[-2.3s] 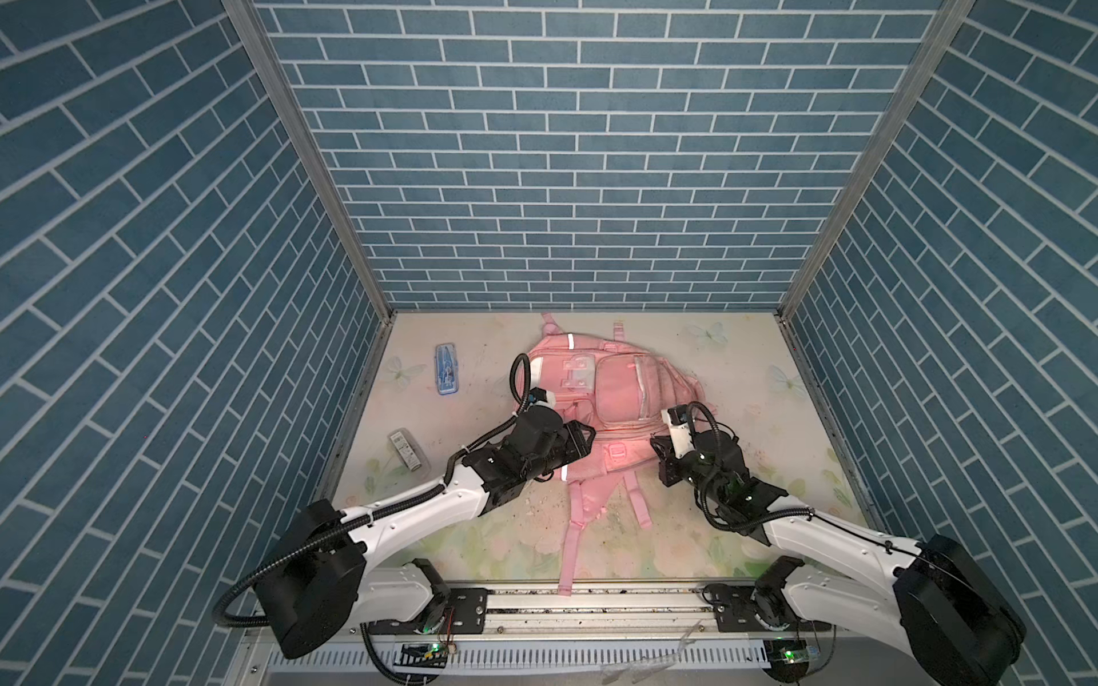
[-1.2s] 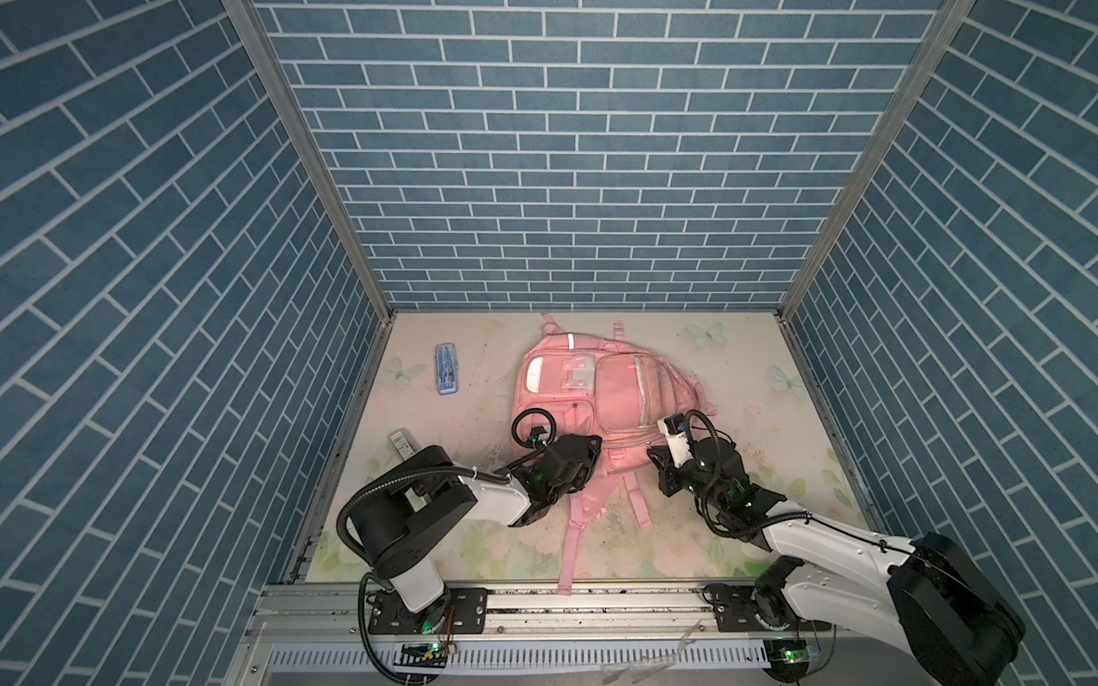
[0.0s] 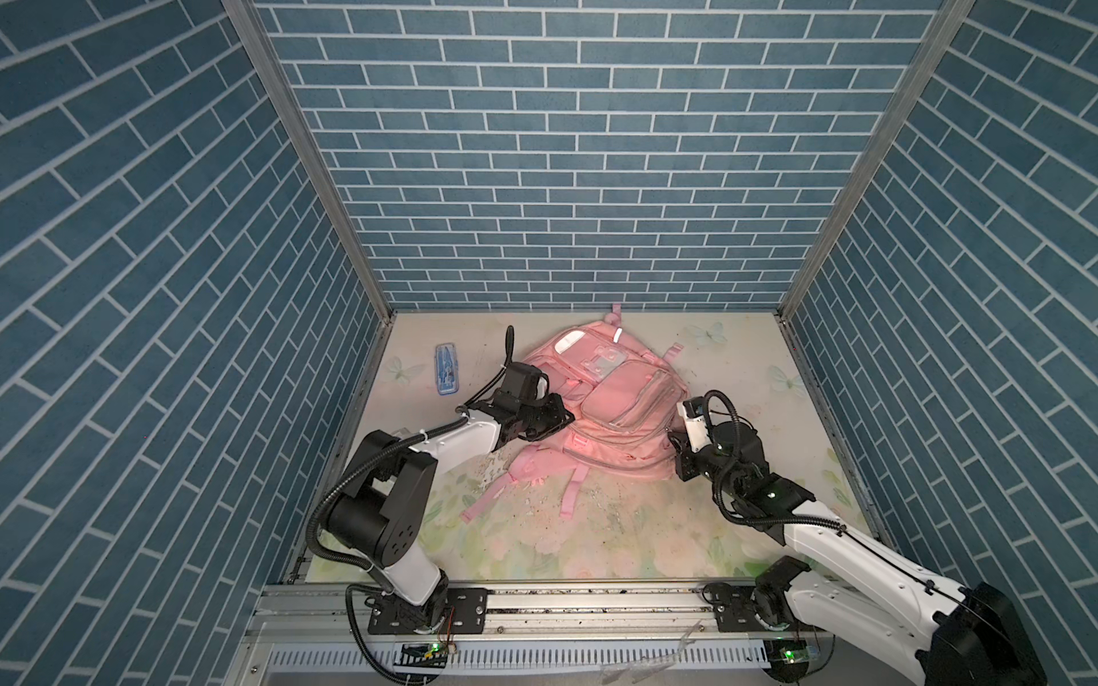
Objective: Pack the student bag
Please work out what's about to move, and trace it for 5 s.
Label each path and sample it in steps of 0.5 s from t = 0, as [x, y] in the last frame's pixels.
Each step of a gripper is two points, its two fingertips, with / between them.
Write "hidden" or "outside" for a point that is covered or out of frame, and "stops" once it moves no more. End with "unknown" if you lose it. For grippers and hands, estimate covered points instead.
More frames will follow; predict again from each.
robot's left gripper: [571, 419]/[572, 418] [546, 414]/[557, 406] [581, 448]/[591, 437] [600, 455]/[607, 445] [602, 445]/[602, 444] [588, 446]/[589, 445] [580, 429]/[581, 429] [566, 417]/[579, 408] [609, 449]/[621, 433] [625, 446]/[635, 431] [626, 437]/[627, 436]
robot's right gripper: [671, 434]/[672, 434] [650, 443]/[651, 442] [652, 450]/[653, 449] [651, 452]/[652, 451] [654, 451]/[655, 450] [672, 437]/[673, 436] [669, 440]/[670, 440] [652, 448]/[653, 447] stops

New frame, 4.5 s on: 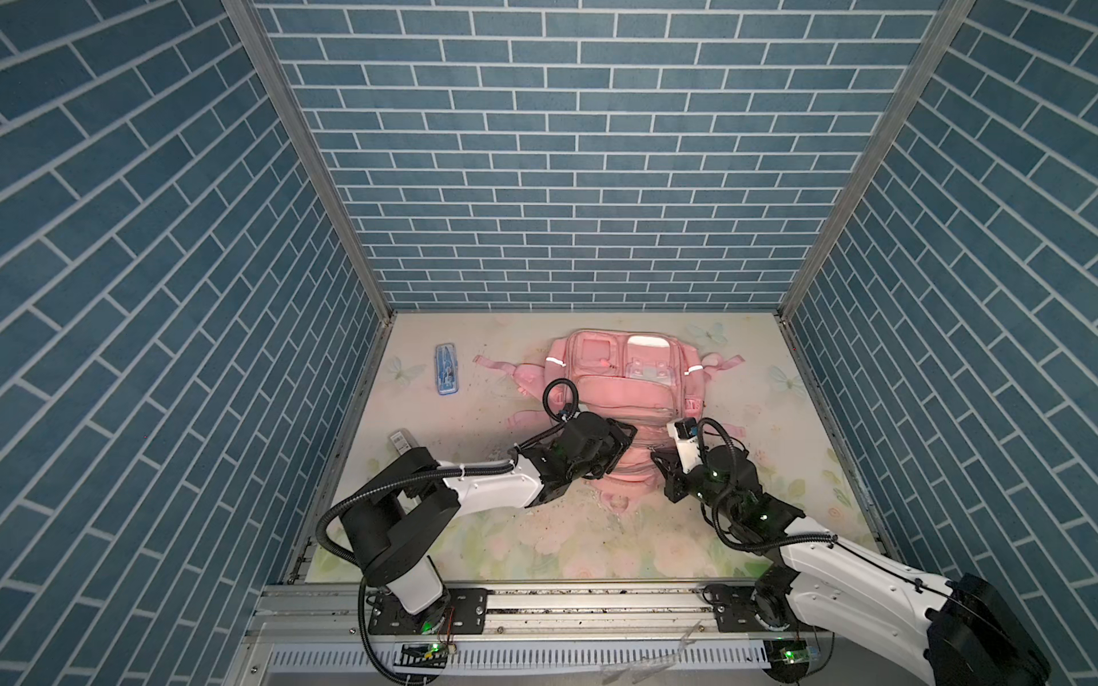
pink backpack: [624, 403] [620, 404] [616, 407] [613, 413] [613, 417] stops
robot's left gripper: [625, 446]/[635, 431] [626, 437]/[627, 436] [607, 437]/[608, 437] [593, 440]/[594, 440] [590, 443]/[591, 442] [586, 444]/[586, 443] [582, 457]/[587, 451] [562, 444]/[579, 436] [577, 428]/[596, 436] [592, 431]/[601, 451] [607, 439]/[611, 461]
robot's right gripper: [652, 455]/[653, 455] [653, 453]/[654, 453] [665, 447]/[666, 446] [672, 443]/[673, 443] [680, 439]/[681, 438] [686, 430]/[687, 430] [685, 427]/[697, 428] stops

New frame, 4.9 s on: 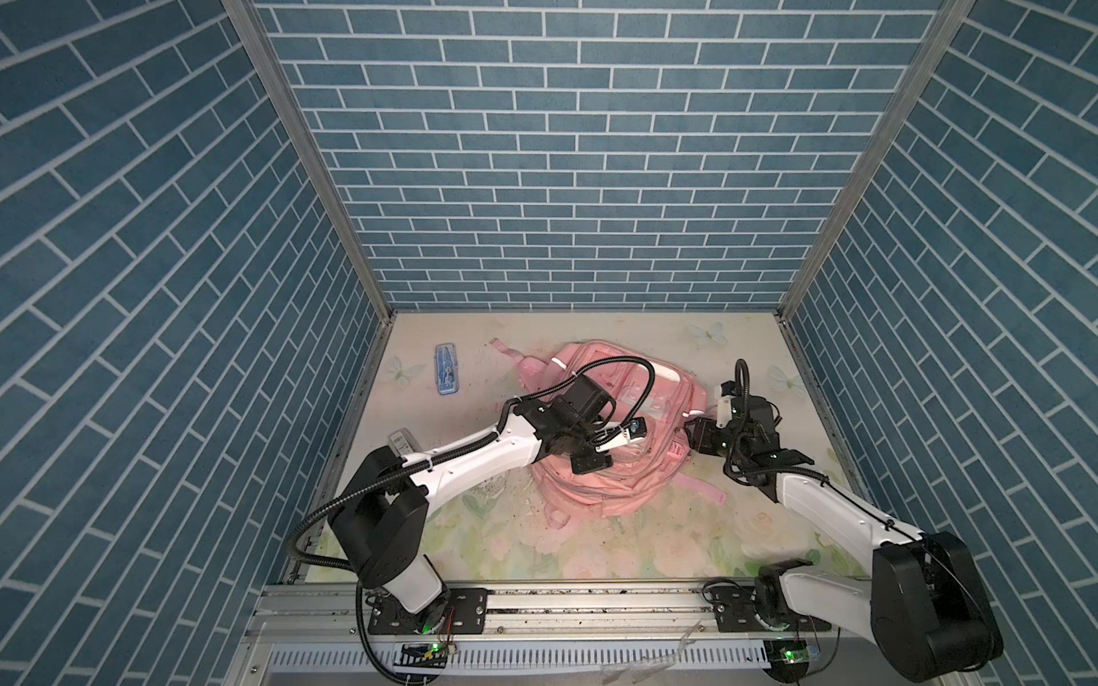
robot's left gripper: [607, 442]/[611, 465] [610, 452]/[611, 453] [596, 453]/[596, 454] [591, 450]/[591, 451] [591, 450]/[591, 451] [590, 444]/[590, 445] [596, 443]/[596, 444] [596, 443]/[596, 444] [613, 443]/[614, 444] [632, 438]/[632, 438] [629, 439]/[629, 439]
robot's right gripper: [685, 425]/[705, 429] [678, 423]/[694, 418] [651, 436]/[659, 425] [630, 451]/[636, 436] [629, 453]/[635, 438] [630, 449]/[631, 448] [634, 448]/[635, 445] [632, 447]/[633, 444] [646, 434]/[647, 432] [657, 438]/[658, 437] [654, 441]/[655, 439]

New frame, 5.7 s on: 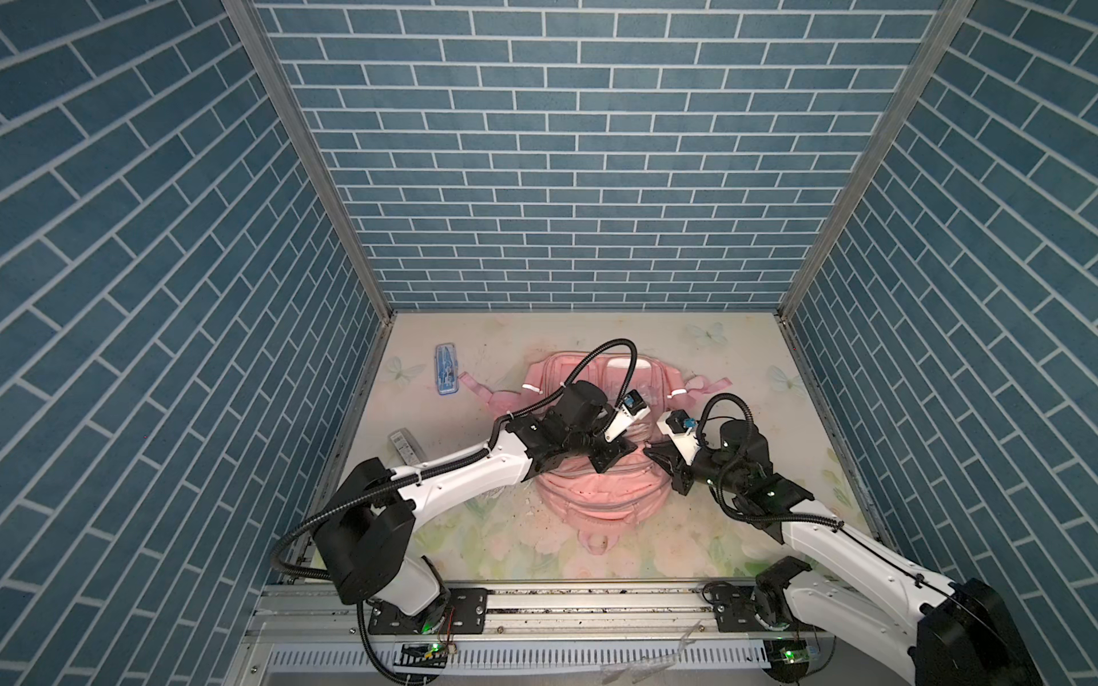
pink backpack: [602, 436] [602, 436] [602, 434] [604, 431] [607, 428] [616, 425] [619, 424] [619, 424] [620, 422] [618, 416] [618, 412]
robot's left gripper: [626, 434]/[635, 448] [573, 446]/[585, 469] [567, 451]/[569, 455] [577, 445]/[578, 446] [597, 449]/[598, 450] [638, 440]/[638, 441] [619, 417]/[635, 433] [588, 423]/[596, 449] [601, 437]/[603, 448] [609, 431]/[610, 432] [619, 428]/[620, 429]
robot's right gripper: [644, 451]/[645, 449] [645, 453]/[645, 452] [645, 450]/[646, 448] [638, 441]/[639, 440] [644, 435]/[645, 434] [656, 431]/[657, 431] [650, 438]/[651, 437] [652, 440]/[653, 439] [653, 440]/[654, 439] [651, 434]/[652, 433] [651, 430]/[652, 429]

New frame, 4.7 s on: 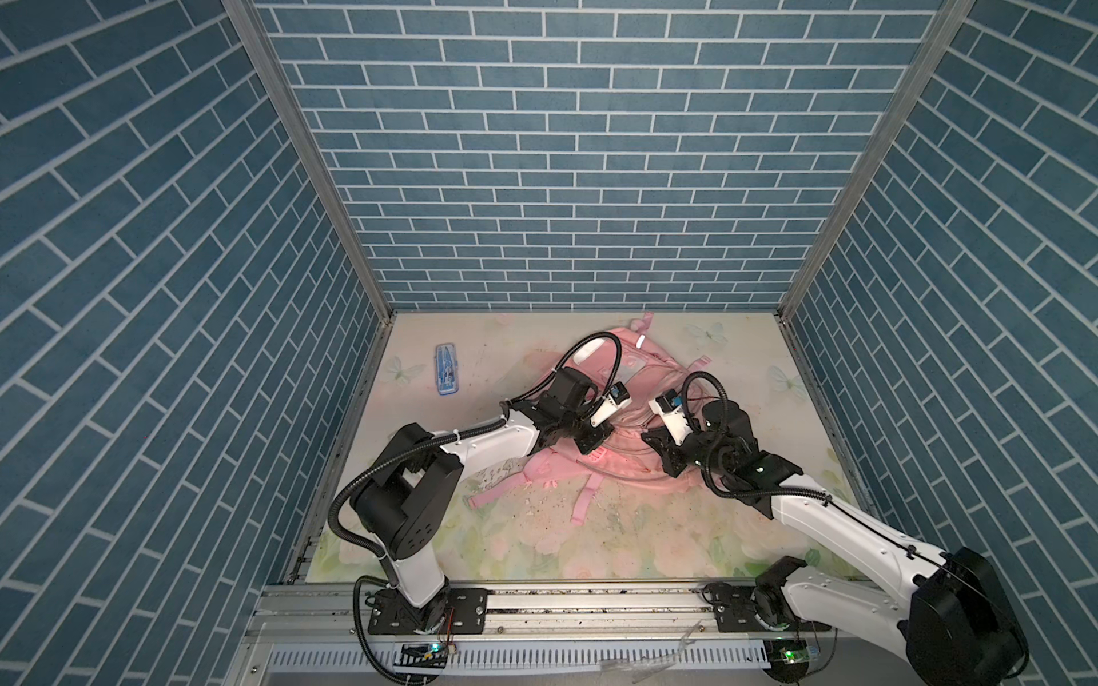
robot's left gripper: [611, 427]/[612, 429] [632, 427]/[633, 428] [639, 429]/[640, 430] [636, 430]/[638, 431] [630, 430]/[631, 431] [632, 427]/[633, 428] [632, 427]/[634, 428] [632, 428]/[634, 429] [635, 426]/[636, 427] [638, 426]/[639, 427] [622, 412]/[635, 422]
robot's right gripper: [642, 437]/[642, 436] [668, 421]/[670, 420] [673, 423]/[675, 422] [665, 421]/[666, 421] [667, 426]/[668, 426] [674, 426]/[675, 425] [668, 428]/[673, 425] [671, 430]/[671, 430] [652, 431]/[653, 431] [643, 431]/[644, 431] [651, 423]/[669, 410]

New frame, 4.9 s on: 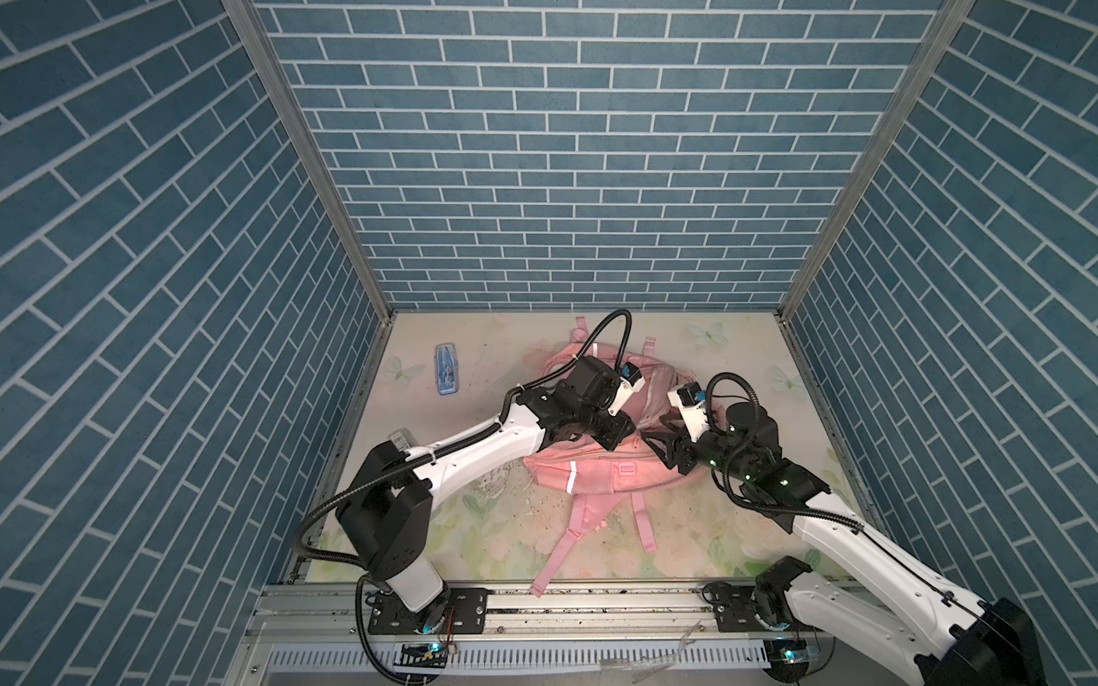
blue pencil case: [446, 367] [446, 367] [446, 367] [446, 367] [446, 367] [446, 367] [497, 375] [562, 385] [626, 394] [665, 389] [703, 383]
robot's left gripper: [626, 423]/[635, 430] [530, 368]/[557, 369] [442, 392]/[470, 384] [433, 389]/[460, 383] [436, 387]/[459, 381] [440, 389]/[459, 384] [465, 369]/[485, 367] [564, 392]/[583, 402] [600, 410]/[617, 424] [613, 400]/[629, 415] [607, 378]/[632, 394]
robot's right gripper: [644, 433]/[661, 419] [669, 379]/[690, 373] [663, 375]/[684, 374] [658, 367]/[678, 367] [658, 368]/[676, 367] [661, 367]/[677, 366] [665, 368]/[682, 368] [662, 365]/[678, 366] [656, 373]/[665, 377] [650, 377]/[652, 379] [678, 364]/[680, 366]

